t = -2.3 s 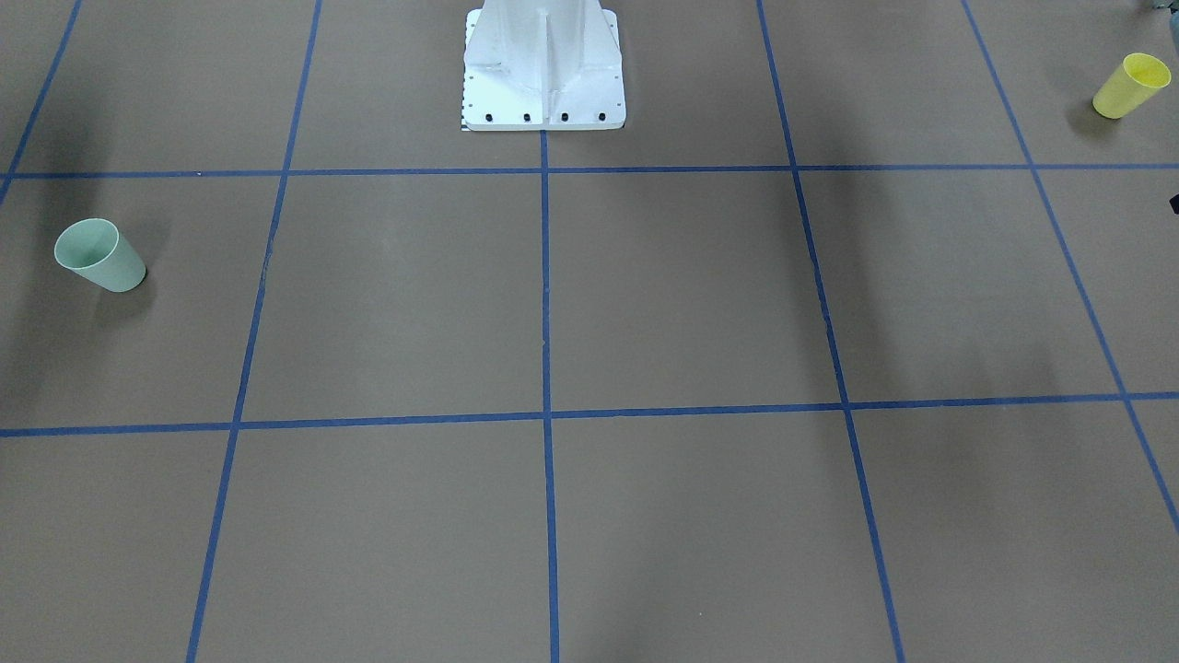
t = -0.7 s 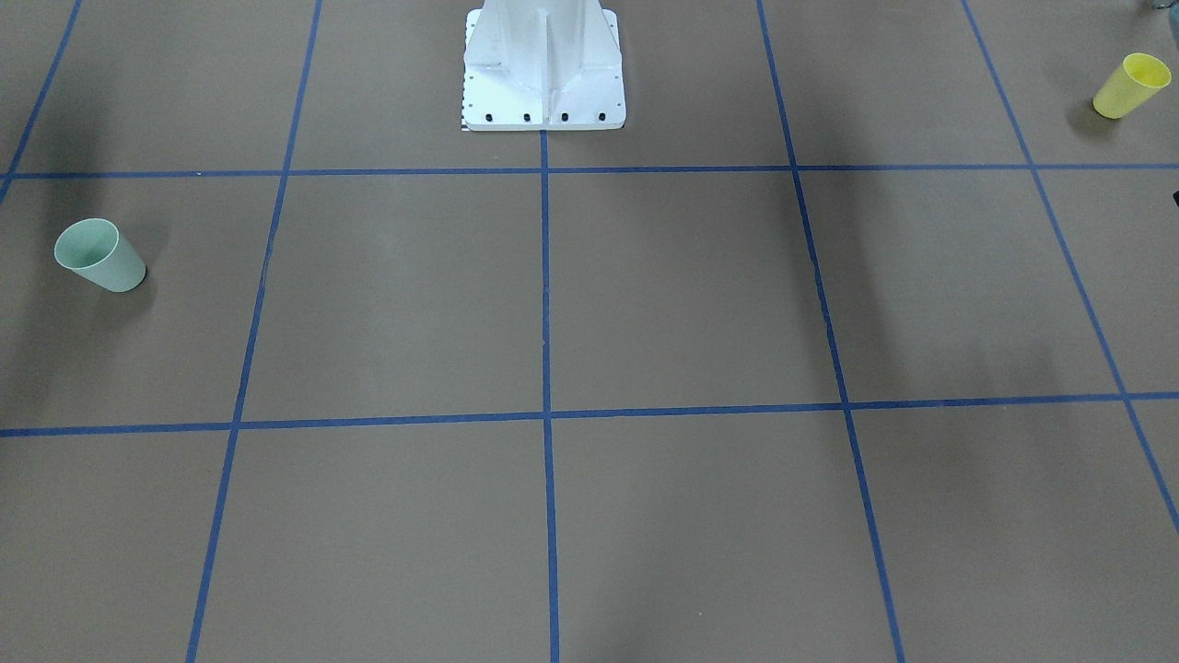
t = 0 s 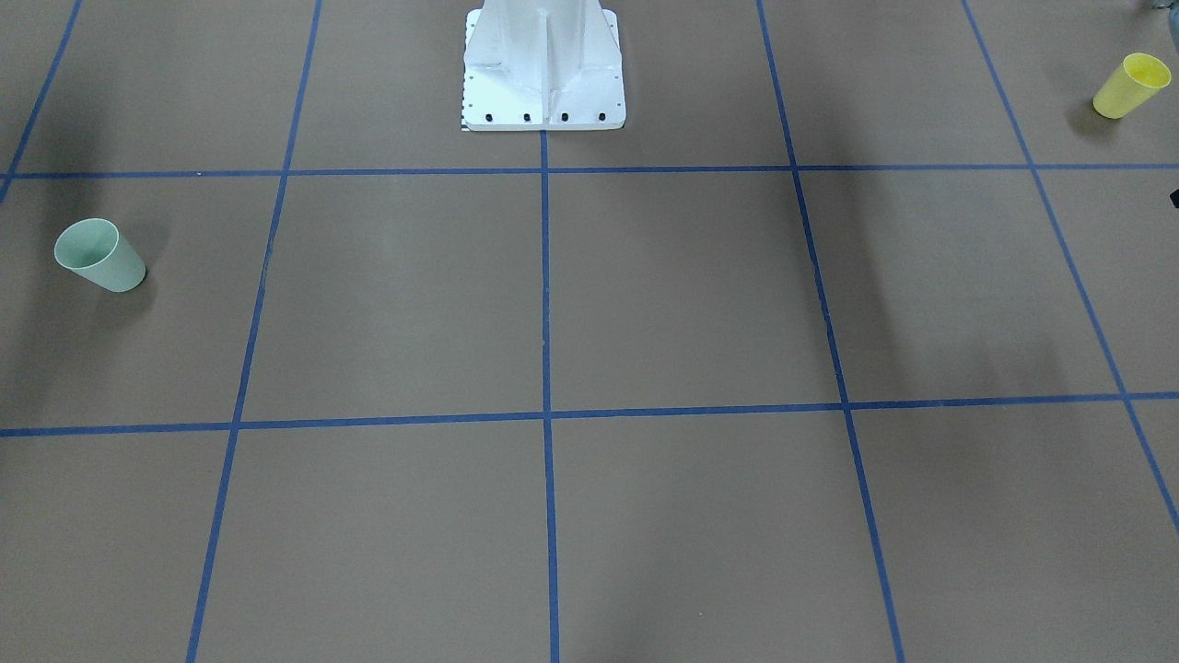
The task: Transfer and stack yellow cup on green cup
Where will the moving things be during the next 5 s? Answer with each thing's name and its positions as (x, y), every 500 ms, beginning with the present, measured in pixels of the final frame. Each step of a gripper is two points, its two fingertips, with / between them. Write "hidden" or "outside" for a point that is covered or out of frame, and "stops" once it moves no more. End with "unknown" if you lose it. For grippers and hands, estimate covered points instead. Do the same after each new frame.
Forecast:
robot's left gripper: outside/(1176, 206) outside/(1176, 208) outside/(1159, 203) outside/(1149, 188) outside/(1146, 182) (1165, 201)/(1116, 219) (1165, 202)/(1134, 249) (1150, 151)/(1143, 207) (1109, 105)/(1122, 159) (1119, 82)/(1151, 126) (1088, 67)/(1121, 109)

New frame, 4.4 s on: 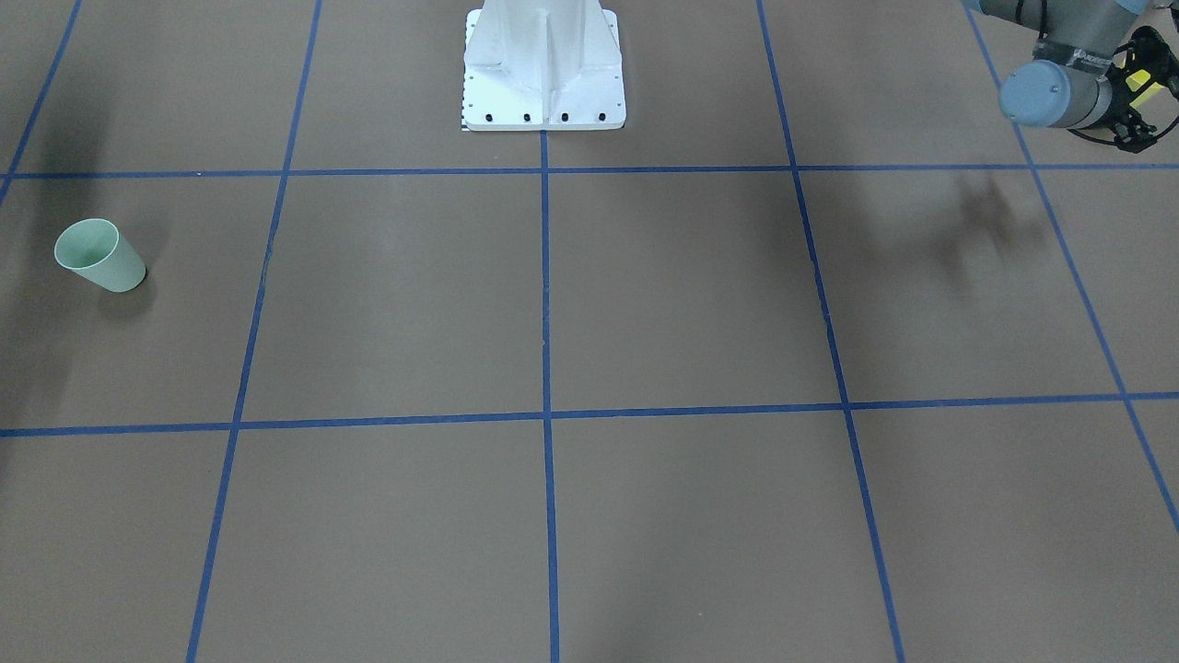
yellow cup: (1129, 85) (1129, 85) (1129, 85) (1129, 85) (1129, 85) (1135, 82) (1150, 76) (1162, 70) hidden hidden hidden
robot's left gripper: (1114, 87)/(1142, 134) (1103, 71)/(1136, 112) (1081, 66)/(1111, 107) (1087, 74)/(1116, 115) (1095, 75)/(1124, 116) (1104, 77)/(1132, 117) (1119, 77)/(1140, 106) (1166, 56)/outside outside outside (1176, 334)/(1156, 372)

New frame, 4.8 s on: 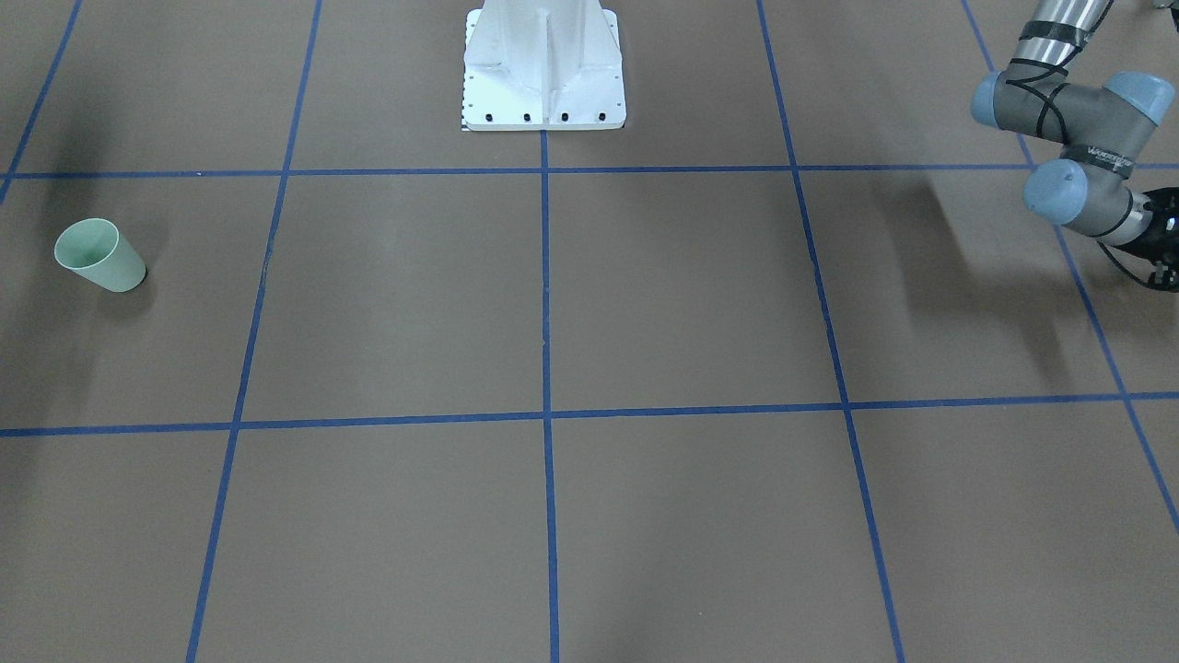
yellow cup: hidden hidden hidden (851, 430) (704, 374) (644, 325) (584, 275) (550, 239) (548, 219) (545, 203) (535, 197)
robot's left gripper: outside (1137, 402)/(1101, 435) (1039, 461)/(984, 471) (861, 465)/(804, 457) (680, 404)/(627, 380) (605, 366)/(560, 336) (555, 308)/(528, 267) (552, 277)/(536, 235) (546, 253)/(540, 212) (535, 242)/(530, 201) (529, 239)/(524, 197)
robot's right gripper: outside outside outside (107, 334)/(34, 347) (240, 346)/(168, 353) (325, 317)/(254, 323) (393, 282)/(324, 289) (463, 248)/(397, 253) (498, 210)/(433, 217) (511, 195)/(448, 203) (523, 183)/(462, 194)

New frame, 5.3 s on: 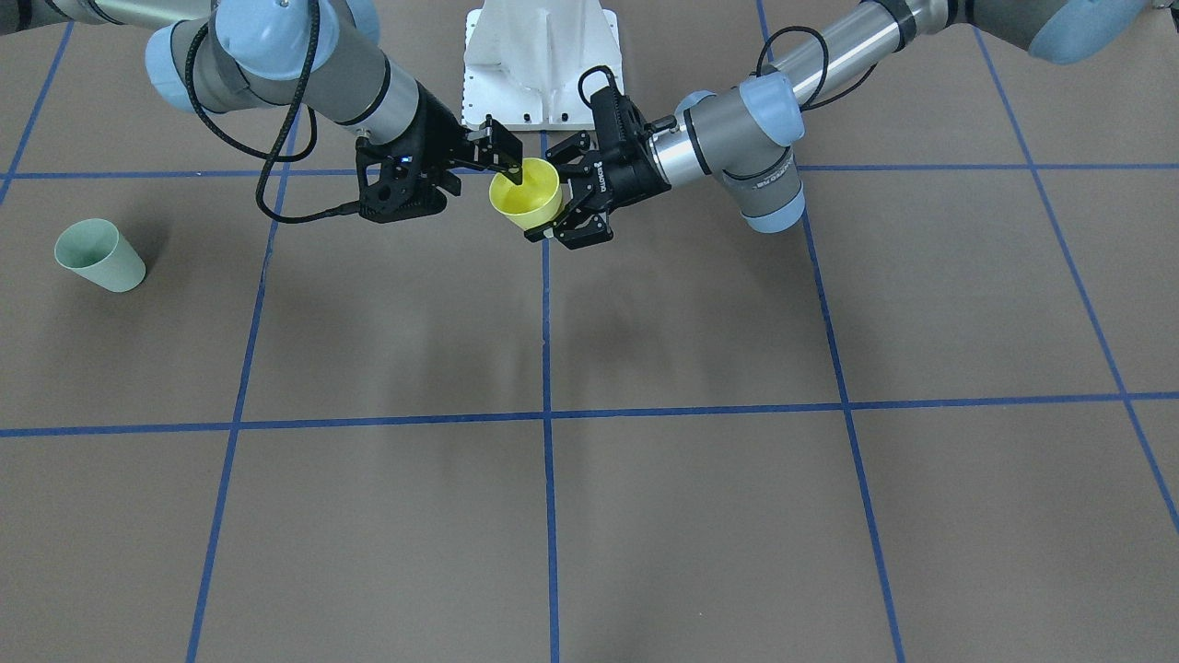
yellow cup: (529, 193) (524, 192) (520, 190) (520, 189) (523, 186) (471, 189) (324, 208) (177, 227) (78, 236) (66, 226) (58, 221)
robot's left gripper: (523, 235)/(517, 191) (515, 232)/(509, 188) (514, 232)/(508, 188) (512, 231)/(505, 186) (511, 228)/(503, 179) (518, 232)/(507, 168) (517, 230)/(506, 166) (515, 232)/(503, 168) (516, 236)/(503, 172) stops
robot's right gripper: (526, 180)/(468, 191) (528, 184)/(477, 194) (519, 192)/(496, 196) (516, 192)/(504, 195) (518, 187)/(508, 189) (498, 200)/(495, 200) (365, 241)/(362, 240) (176, 250)/(174, 249) (41, 231)/(39, 230) (27, 219)/(24, 218) (31, 216)/(28, 215)

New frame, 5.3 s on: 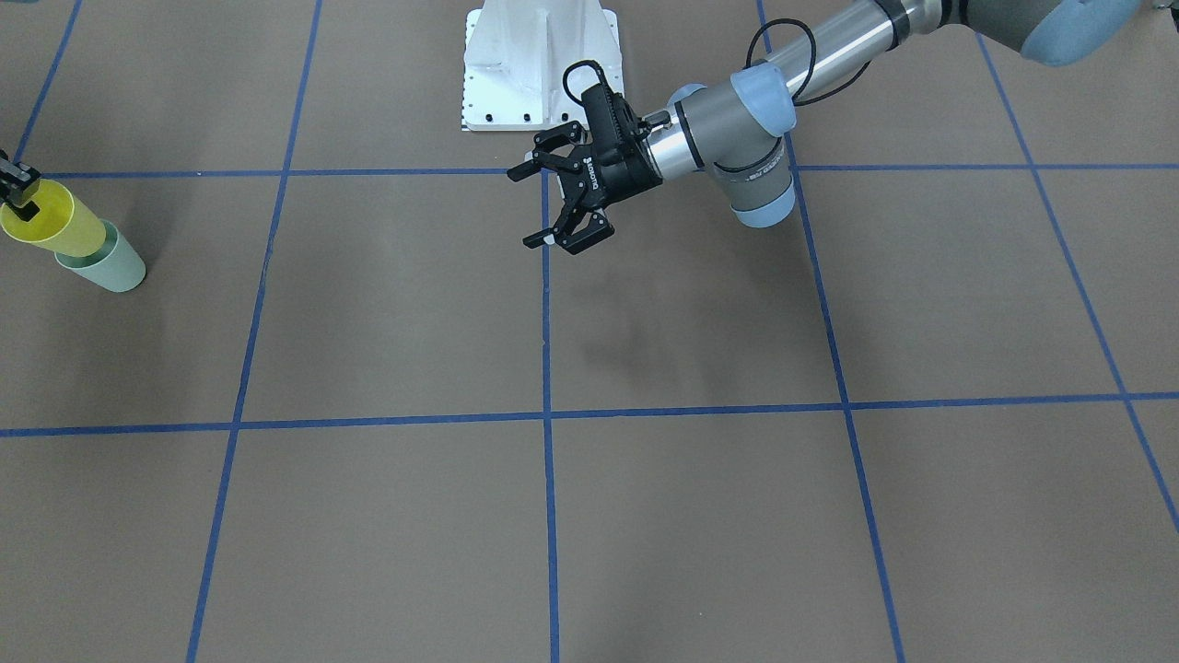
yellow cup: (57, 221) (60, 222) (64, 224) (74, 232) (85, 240) stops
robot's left gripper: (521, 241)/(506, 178) (520, 242)/(504, 179) (516, 241)/(500, 178) (525, 259)/(499, 195) (679, 356)/(633, 301) (925, 441)/(858, 402) (1147, 424)/(1079, 404) outside/(1164, 370) outside outside outside/(1175, 198)
robot's right gripper: (30, 217)/(28, 216) (34, 218)/(32, 217) (39, 221)/(29, 217) (59, 224)/(8, 204) (55, 241)/outside (50, 269)/outside (38, 295)/outside outside outside outside outside

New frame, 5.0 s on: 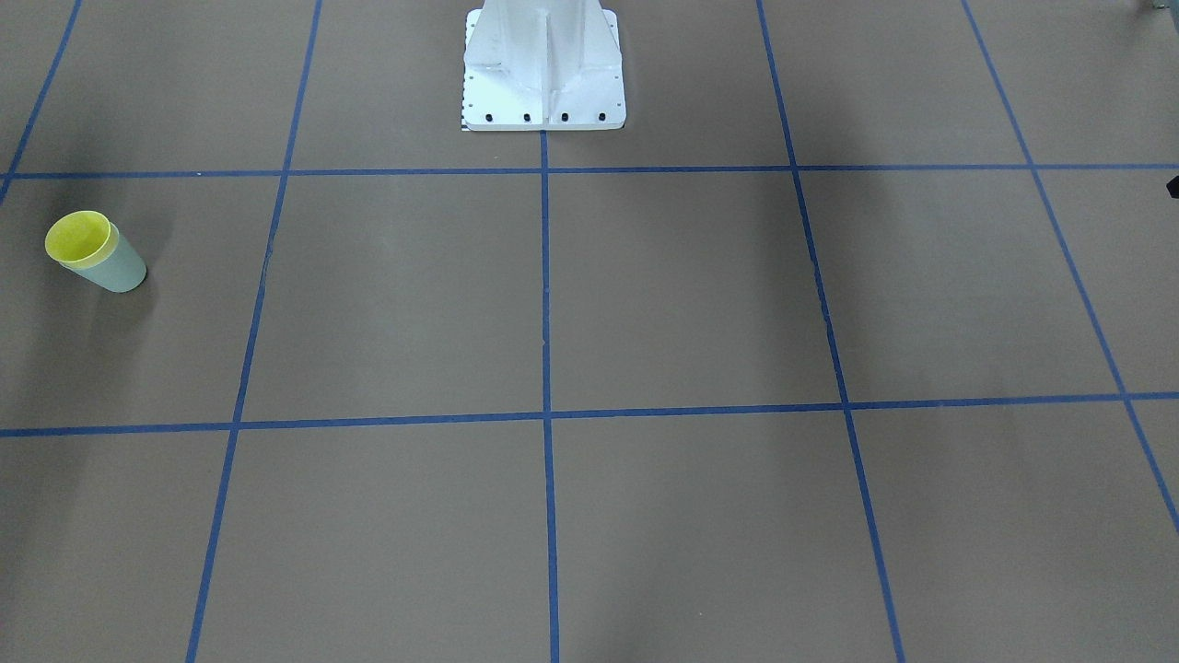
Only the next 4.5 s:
robot's left gripper: outside/(1174, 197) outside/(1165, 183) outside/(1163, 179) outside/(1160, 171) outside/(1150, 160) stops

